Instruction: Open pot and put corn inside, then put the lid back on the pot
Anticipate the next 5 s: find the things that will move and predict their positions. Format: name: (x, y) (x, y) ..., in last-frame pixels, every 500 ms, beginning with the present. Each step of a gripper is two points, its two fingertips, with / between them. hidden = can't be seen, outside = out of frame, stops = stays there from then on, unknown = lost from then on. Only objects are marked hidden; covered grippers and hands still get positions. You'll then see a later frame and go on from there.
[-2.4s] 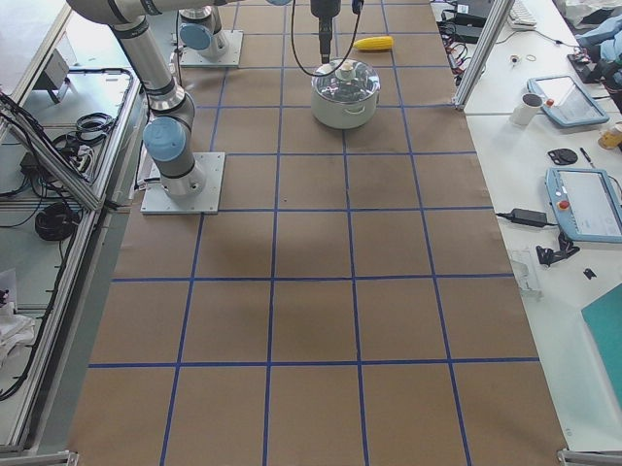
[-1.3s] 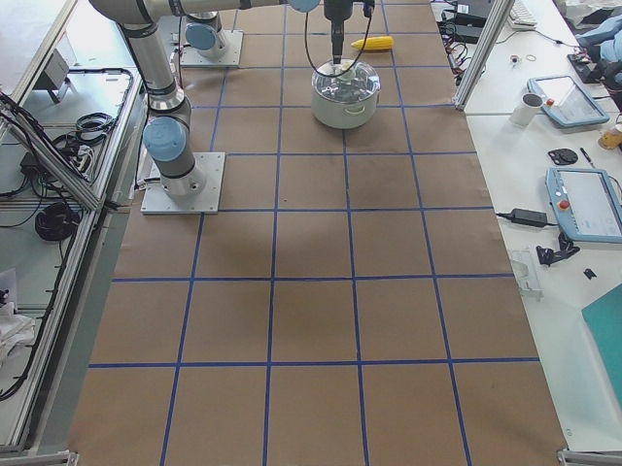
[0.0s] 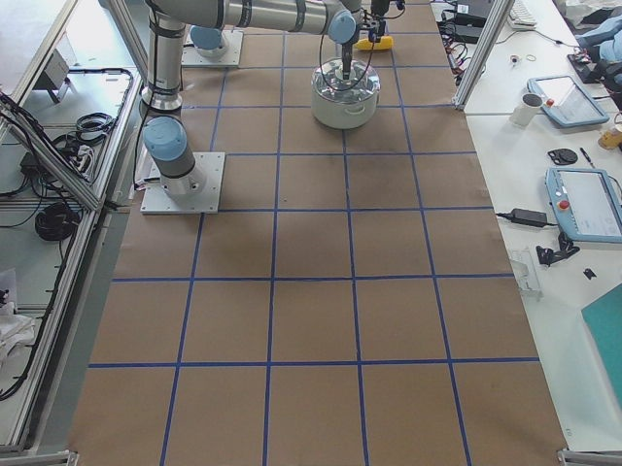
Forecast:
glass pot lid: (346, 80) (346, 79) (348, 74) (348, 68) (341, 74) (335, 77) (333, 79) (330, 81) (329, 82) (329, 81) (335, 76)
yellow corn cob: (373, 44) (373, 43) (376, 33) (379, 22) (372, 30) (364, 42) (354, 60) (344, 77) (342, 88) (344, 95) (344, 95)
robot's left gripper: (371, 34)/(376, 46) (369, 42)/(373, 53) (371, 44)/(373, 50) (374, 27)/(377, 32) (371, 29)/(373, 33) (360, 50)/(361, 54) (351, 65)/(352, 69) (347, 82)/(347, 87) (343, 90)/(343, 96) (343, 70)/(343, 83) (335, 46)/(335, 60)
robot's right gripper: (346, 68)/(346, 82) (349, 72)/(349, 80) (351, 67)/(351, 75) (351, 57)/(351, 66) (340, 54)/(340, 64) (337, 67)/(338, 77) (332, 68)/(332, 78) stops

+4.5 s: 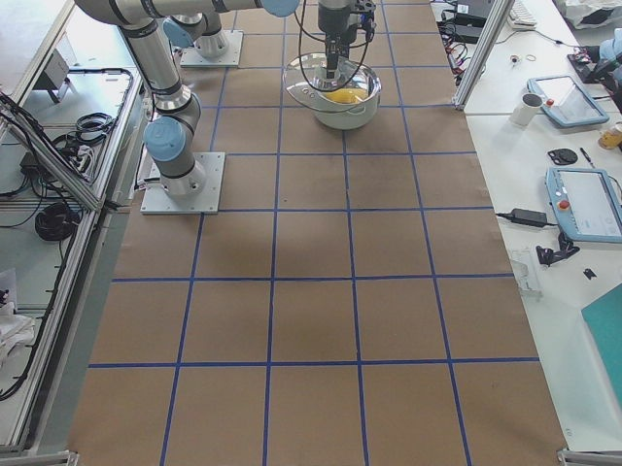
glass pot lid: (328, 82) (335, 76) (345, 71) (349, 71) (350, 73) (348, 75) (347, 78) stops
robot's left gripper: (343, 71)/(343, 84) (335, 46)/(335, 60) (346, 21)/(345, 34) outside/(351, 14) outside/(353, 5) stops
robot's right gripper: (331, 68)/(331, 78) (332, 66)/(332, 77) (349, 59)/(349, 69) (355, 59)/(355, 68) (350, 65)/(350, 73) (350, 68)/(350, 76) stops

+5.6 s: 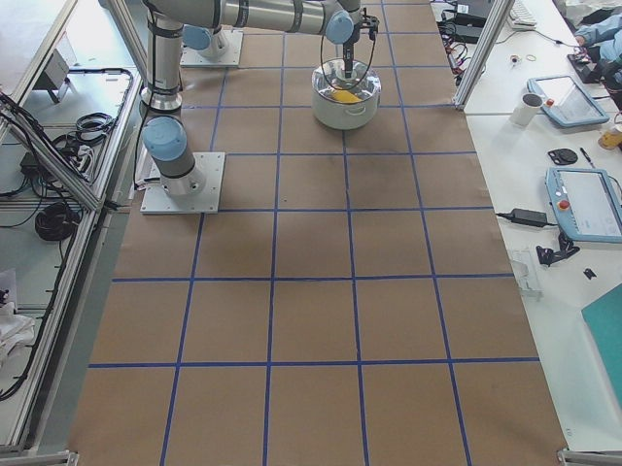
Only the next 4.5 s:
robot's left gripper: outside/(349, 4) outside/(349, 4) outside/(349, 4) outside/(349, 4) outside/(349, 4) outside/(348, 4) outside stops
robot's right gripper: (348, 72)/(348, 80) (350, 72)/(350, 80) (350, 71)/(350, 81) (345, 48)/(346, 64) (324, 41)/(325, 57) (324, 46)/(327, 63) stops

